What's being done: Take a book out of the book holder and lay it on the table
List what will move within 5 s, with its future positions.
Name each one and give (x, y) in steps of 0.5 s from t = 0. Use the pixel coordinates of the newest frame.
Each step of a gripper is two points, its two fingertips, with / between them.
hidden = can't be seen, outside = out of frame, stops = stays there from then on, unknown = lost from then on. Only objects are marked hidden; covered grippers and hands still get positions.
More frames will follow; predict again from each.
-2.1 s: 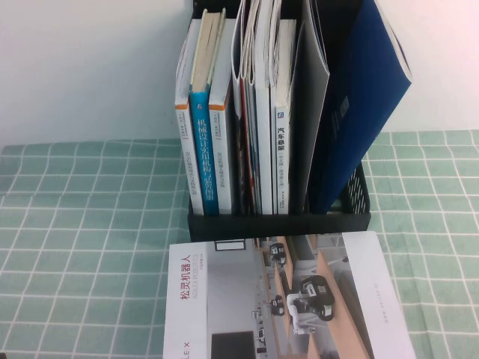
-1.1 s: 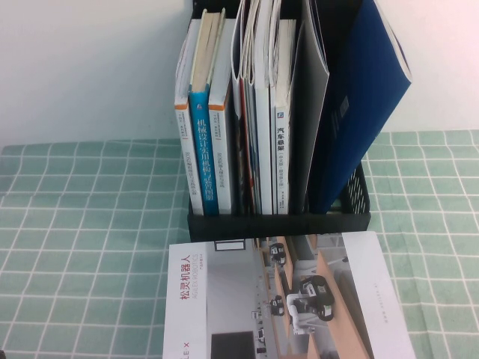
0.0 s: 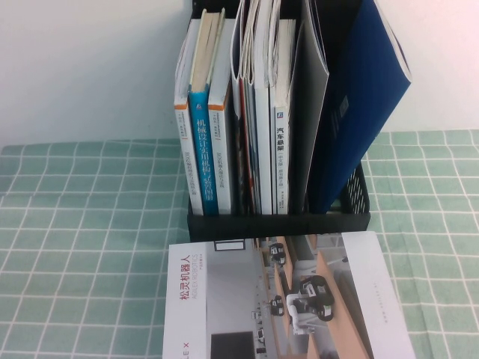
robot's left gripper: outside (5, 190)/(5, 190) (128, 81)/(128, 81) (99, 110)/(99, 110) (150, 161)/(150, 161) (330, 154)/(330, 154) (375, 90)/(375, 90) (354, 78)/(354, 78) (344, 91)/(344, 91) (337, 103)/(337, 103) (336, 106)/(336, 106)
robot's right gripper: outside outside outside outside outside outside outside outside (354, 230)/(354, 230) outside (427, 188)/(427, 188)

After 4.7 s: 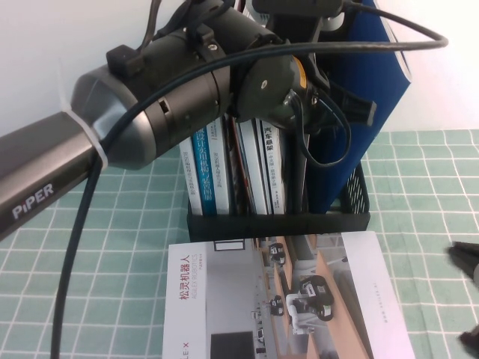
dark blue book: (358, 103) (358, 103) (355, 103) (352, 103) (396, 69) (386, 112) (328, 224) (290, 301) (292, 307) (289, 307) (287, 307)
robot's left gripper: (337, 106)/(337, 106) (335, 108)/(335, 108) (324, 134)/(324, 134) (337, 138)/(337, 138) (326, 64)/(326, 64) outside (166, 46)/(166, 46) (181, 72)/(181, 72) (182, 71)/(182, 71) (147, 77)/(147, 77) outside
robot's right gripper: (452, 252)/(452, 252) (445, 139)/(446, 139) (359, 151)/(385, 145) (363, 126)/(365, 126) (427, 11)/(429, 11) (446, 79)/(449, 76) (314, 253)/(314, 250) outside (242, 355)/(241, 343) outside (377, 37)/(378, 36)

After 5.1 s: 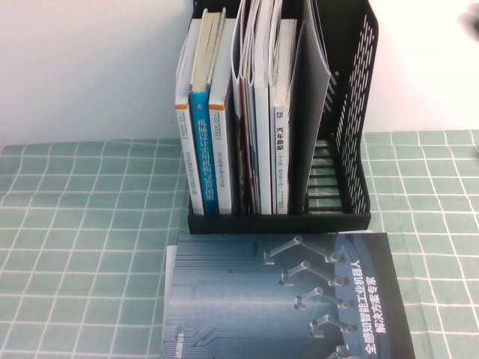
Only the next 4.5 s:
robot's left gripper: outside (77, 276)/(77, 276) (110, 303)/(110, 303) (110, 304)/(110, 304) (6, 304)/(6, 304) outside stops
robot's right gripper: (477, 34)/(477, 34) outside outside outside outside outside outside outside outside outside

